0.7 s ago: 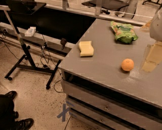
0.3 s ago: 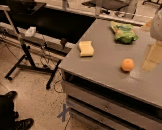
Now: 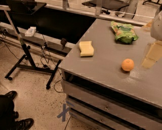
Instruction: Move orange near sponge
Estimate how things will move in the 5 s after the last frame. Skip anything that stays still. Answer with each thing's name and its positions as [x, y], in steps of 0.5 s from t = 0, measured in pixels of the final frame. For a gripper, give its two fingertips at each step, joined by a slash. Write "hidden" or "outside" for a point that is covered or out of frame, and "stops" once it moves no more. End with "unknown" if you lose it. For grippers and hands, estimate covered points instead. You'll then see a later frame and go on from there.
orange: [128, 65] [128, 65] [128, 65] [128, 65] [128, 65] [127, 65] [127, 64] [126, 64] [122, 61] [113, 54] [104, 50]
robot gripper: [144, 68]/[141, 29] [140, 68]/[142, 35] [137, 70]/[142, 39] [135, 72]/[141, 43] [134, 75]/[139, 47] [130, 73]/[135, 52] [127, 72]/[130, 57] [124, 70]/[126, 60] [120, 68]/[123, 58] [111, 61]/[113, 50] [102, 57]/[104, 46]

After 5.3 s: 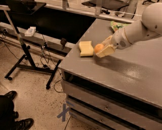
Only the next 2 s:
orange: [99, 49] [97, 50] [95, 51] stops
robot gripper: [98, 56]/[100, 45] [95, 56]/[98, 46] [93, 57]/[96, 47] [94, 60]/[98, 43] [94, 63]/[99, 39]

